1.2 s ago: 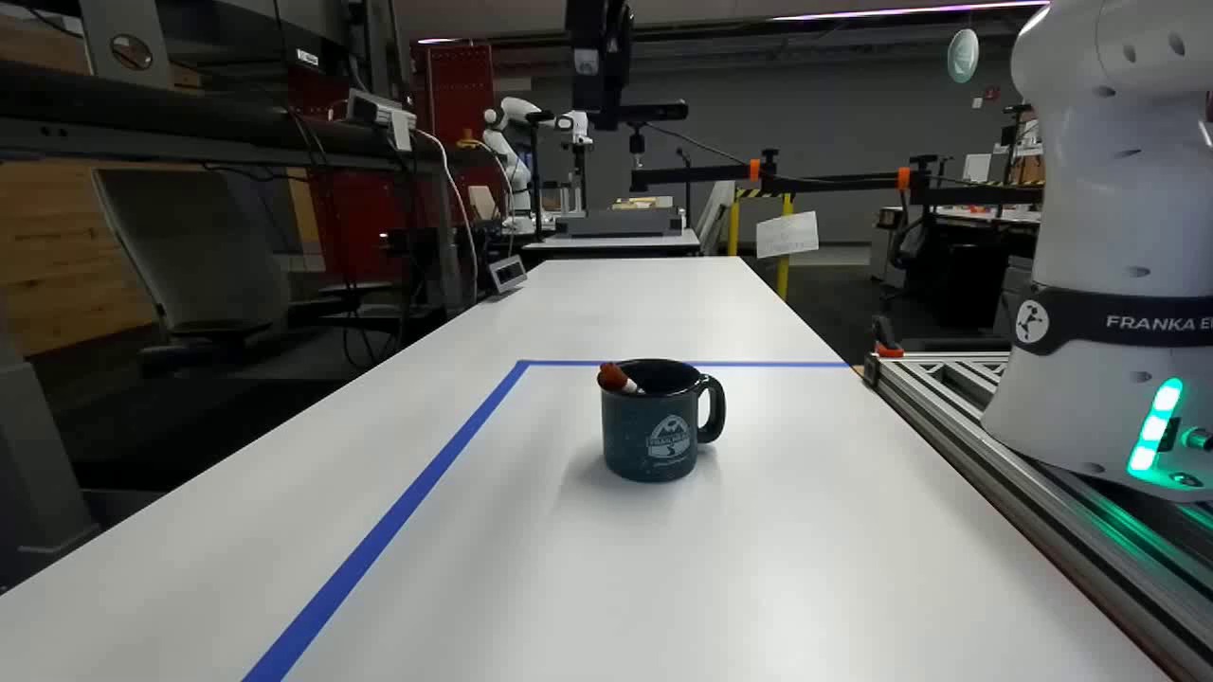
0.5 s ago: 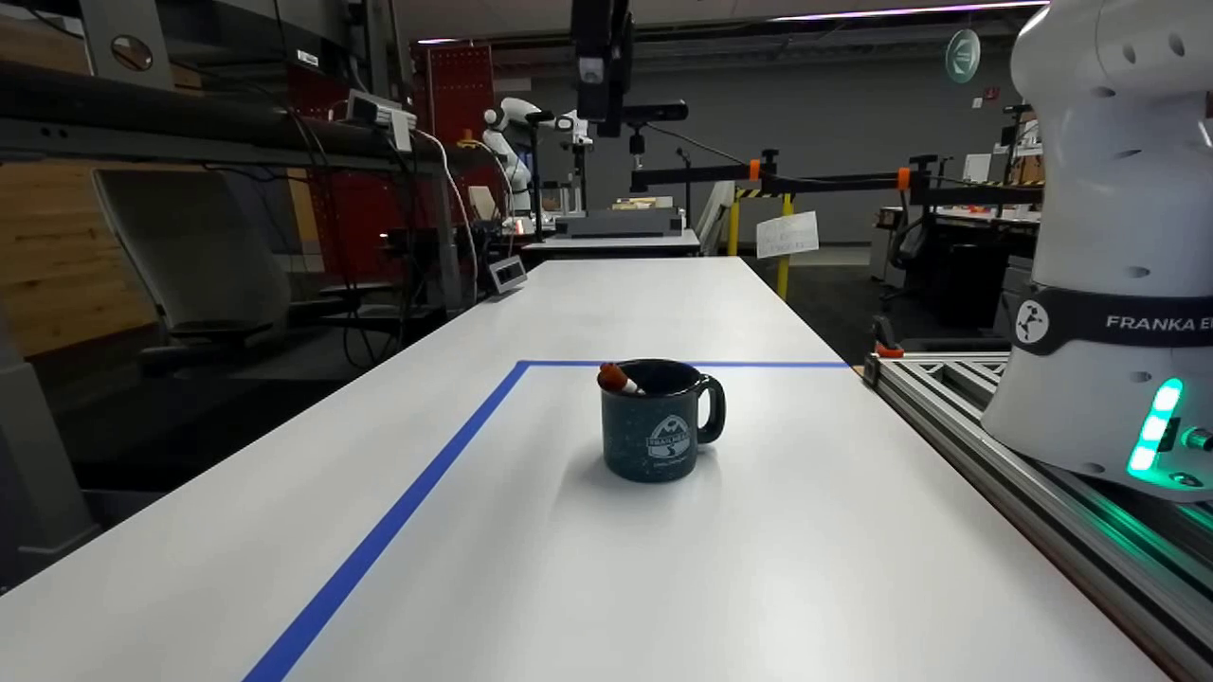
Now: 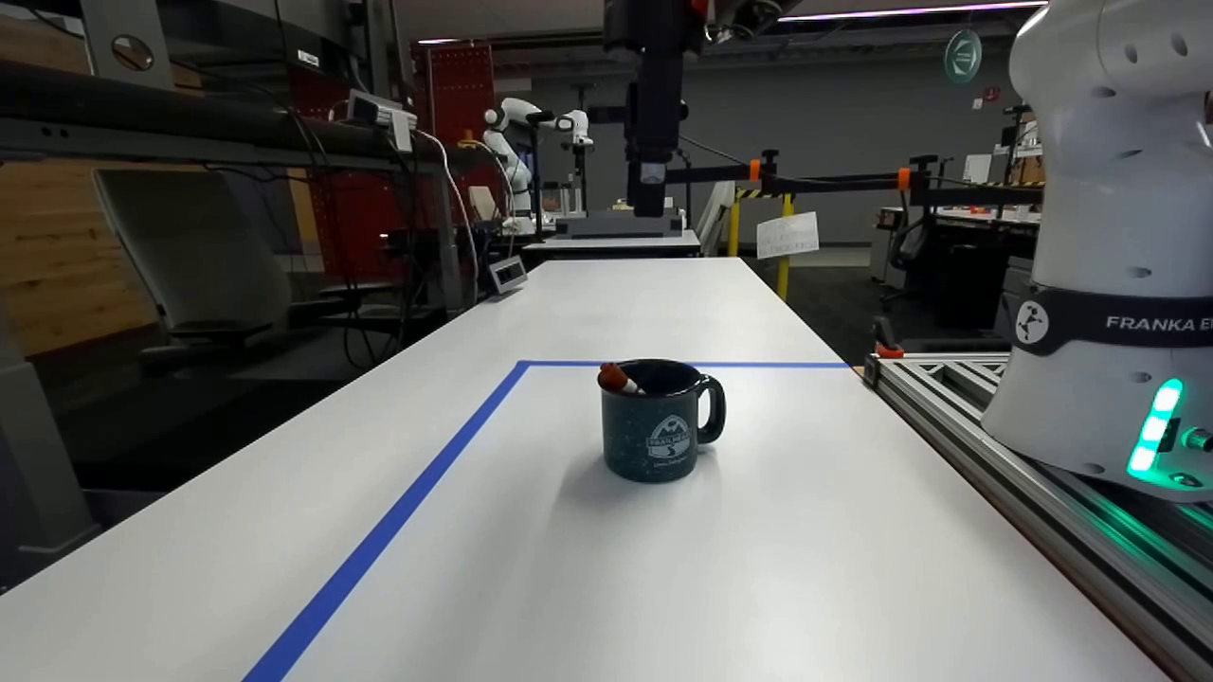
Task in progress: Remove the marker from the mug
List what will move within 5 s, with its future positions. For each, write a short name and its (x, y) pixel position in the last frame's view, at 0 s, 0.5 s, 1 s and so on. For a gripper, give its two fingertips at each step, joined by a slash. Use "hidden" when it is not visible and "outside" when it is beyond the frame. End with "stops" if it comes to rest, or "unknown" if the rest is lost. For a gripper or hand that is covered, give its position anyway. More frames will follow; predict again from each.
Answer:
red and white marker: (644, 404) (644, 404) (644, 404) (644, 404) (644, 404) (644, 404) (644, 403) (642, 402) (642, 388) (658, 331) (688, 279)
gripper: (636, 206)/(647, 218) (640, 211)/(664, 220) (644, 242)/(687, 249) (634, 292)/(675, 320) (628, 299)/(667, 329) (596, 323)/(635, 360) (598, 358)/(622, 389) (597, 374)/(601, 383) (589, 367)/(593, 376) (605, 293)/(608, 300) (656, 235)/(656, 239)

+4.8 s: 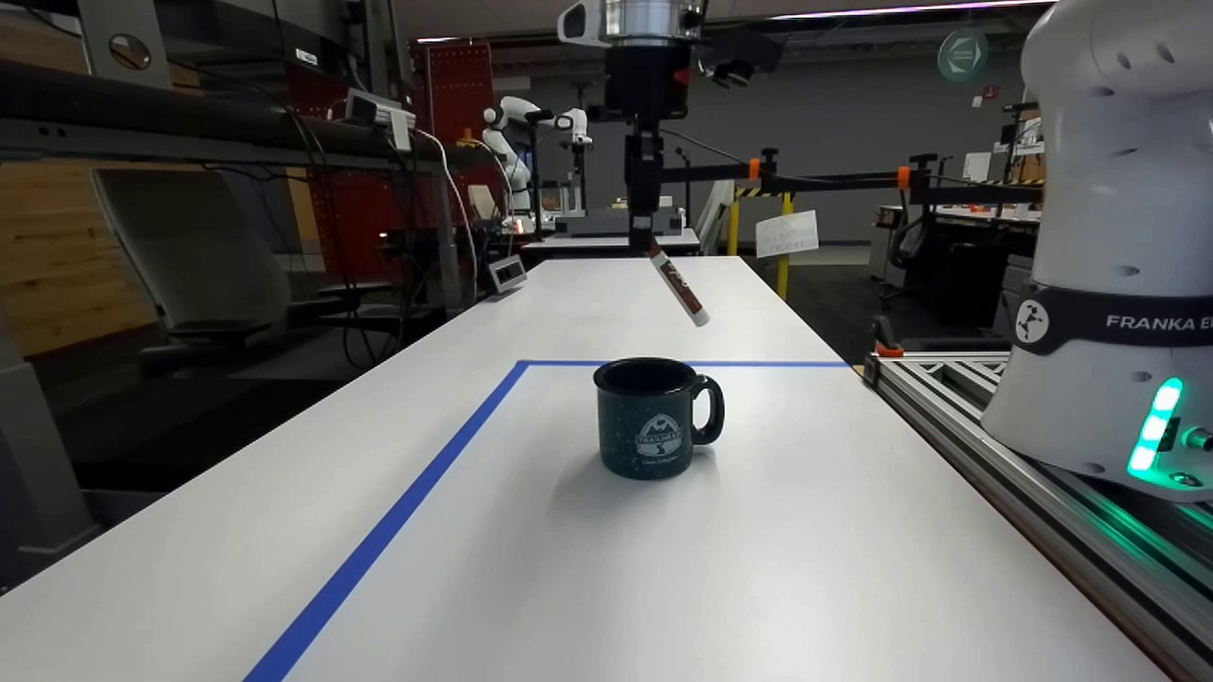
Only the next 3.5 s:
red and white marker: (675, 282) (705, 277) (699, 316) (700, 351) (701, 386) stops
gripper: (637, 246)/(638, 251) (674, 246)/(673, 249) (672, 286)/(670, 290) (664, 344)/(663, 349) (660, 373)/(659, 381) (634, 340)/(625, 362) (644, 282)/(627, 296) (651, 284)/(633, 297)

